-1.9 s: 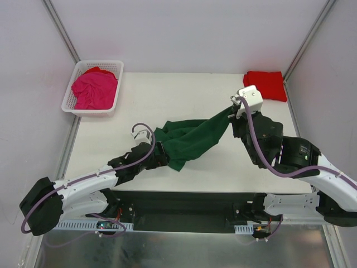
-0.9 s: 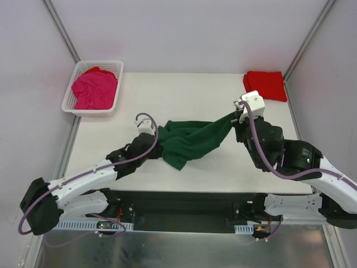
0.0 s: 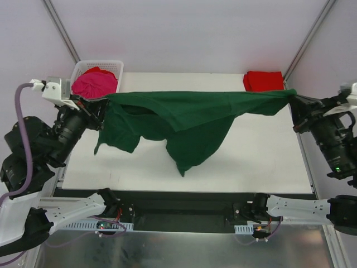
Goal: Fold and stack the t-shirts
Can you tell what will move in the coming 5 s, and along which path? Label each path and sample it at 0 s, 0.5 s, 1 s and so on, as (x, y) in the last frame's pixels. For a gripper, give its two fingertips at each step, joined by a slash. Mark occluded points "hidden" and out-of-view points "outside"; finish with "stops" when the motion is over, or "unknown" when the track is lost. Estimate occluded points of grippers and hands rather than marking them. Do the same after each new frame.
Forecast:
green t-shirt: (183, 119) (174, 129) (163, 140) (169, 148) (180, 155) (179, 157) (179, 155) (179, 154) (185, 157) (186, 159) (187, 161)
left gripper: (108, 99)/(108, 102) (82, 107)/(83, 110) (59, 116)/(61, 119) (108, 103)/(109, 107) (158, 92)/(159, 95) (176, 95)/(177, 97) (192, 97)/(194, 99) (208, 100)/(210, 101) (223, 109)/(225, 110) (225, 114)/(229, 117) (209, 92)/(216, 106)
right gripper: (290, 98)/(292, 95) (292, 106)/(294, 103) (291, 114)/(294, 111) (272, 113)/(274, 111) (238, 122)/(240, 120) (217, 136)/(219, 134) (213, 147)/(214, 145) (207, 158)/(209, 156) (196, 173)/(198, 171) (192, 169)/(218, 159) (195, 164)/(236, 150)

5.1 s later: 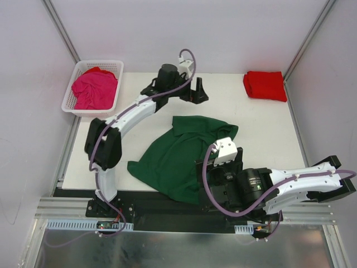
left gripper: (200, 78)/(208, 99) (144, 101)/(163, 117) (128, 119)/(151, 133) (127, 126)/(150, 140) (126, 134)/(149, 147) (126, 139)/(148, 152) stops
right gripper: (197, 162)/(240, 149) (237, 142)/(281, 134) (235, 92)/(281, 86) (212, 112)/(236, 104) (190, 134)/(192, 124) (172, 148)/(158, 135) (171, 143)/(157, 129) (173, 140)/(159, 126) (176, 139)/(165, 128) (179, 137)/(172, 131) (183, 128)/(180, 126)

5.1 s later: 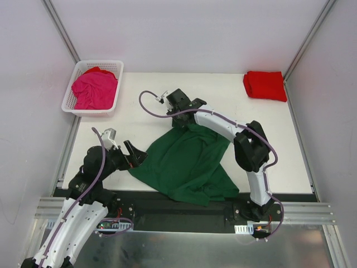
green t-shirt: (187, 161) (187, 161) (187, 161) (187, 161) (187, 161) (188, 161) (188, 156) (184, 148) (182, 141) (185, 134) (180, 132)
left gripper: (127, 141)/(148, 155) (122, 143)/(140, 159) (124, 146)/(138, 163) (129, 159)/(134, 164) (133, 161)/(135, 164) (135, 160)/(136, 162) (129, 149)/(131, 152) (118, 135)/(119, 138) (102, 121)/(103, 124) (78, 106)/(78, 108) (62, 97)/(63, 100)
right gripper: (184, 127)/(181, 125) (186, 127)/(184, 125) (188, 128)/(185, 125) (189, 129)/(187, 126) (191, 129)/(189, 127) (193, 128)/(191, 126) (206, 119)/(205, 117) (229, 105)/(230, 102) (255, 94)/(257, 92) (288, 91)/(289, 88) (306, 90)/(307, 87)

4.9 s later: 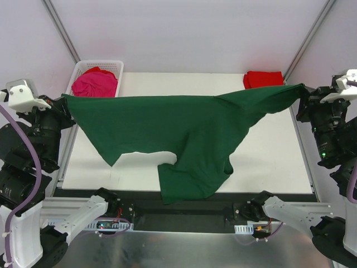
green t-shirt: (181, 132) (180, 138) (192, 156) (190, 164) (186, 162) (191, 126) (225, 151) (199, 168) (190, 149) (195, 109) (180, 175)
left gripper: (64, 97)/(65, 100) (57, 99)/(58, 102) (61, 110)/(63, 112) (14, 142)/(18, 144) (67, 101)/(69, 103) (90, 82)/(92, 86) (31, 122)/(34, 124) (100, 116)/(102, 119) (112, 98)/(114, 101) (57, 80)/(59, 83) (17, 141)/(17, 143)
right gripper: (303, 89)/(305, 87) (320, 99)/(323, 96) (328, 119)/(331, 115) (356, 147)/(356, 144) (318, 104)/(321, 101) (291, 84)/(293, 81) (347, 129)/(347, 126) (282, 113)/(283, 110) (281, 93)/(283, 90) (345, 81)/(348, 78) (345, 137)/(345, 133)

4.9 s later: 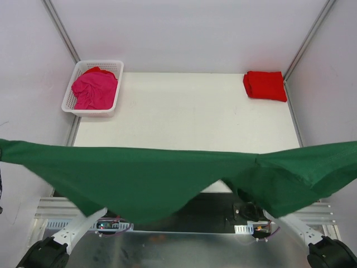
green t-shirt: (178, 175) (188, 176) (191, 173) (191, 171) (191, 162) (193, 153) (195, 143) stops
left gripper: (0, 147)/(1, 150) (90, 112)/(91, 115) (133, 116)/(135, 117) (137, 112)/(140, 113) (133, 103)/(136, 103) (134, 96)/(136, 96) (127, 88)/(140, 89) (111, 78)/(138, 80) (107, 88)/(135, 91) (125, 119)/(149, 125) (139, 143)/(150, 160)
right gripper: (356, 143)/(356, 140) (289, 108)/(290, 105) (246, 106)/(248, 104) (248, 101)/(250, 100) (248, 91)/(250, 90) (243, 80)/(245, 79) (240, 65)/(257, 66) (238, 66)/(266, 67) (233, 84)/(265, 86) (229, 118)/(261, 119) (223, 137)/(257, 136)

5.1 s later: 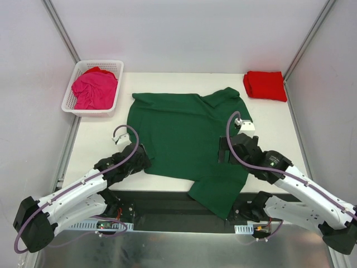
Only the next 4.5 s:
left gripper: (140, 146)/(150, 165) (139, 150)/(148, 165) (145, 158)/(148, 163) stops
right gripper: (222, 139)/(256, 138) (220, 141)/(254, 140) (220, 141)/(255, 141) (220, 142)/(254, 141) (221, 143)/(255, 142) (221, 147)/(255, 144) (210, 174)/(243, 164) (208, 200)/(239, 186) (211, 214)/(238, 200) (215, 216)/(235, 206)

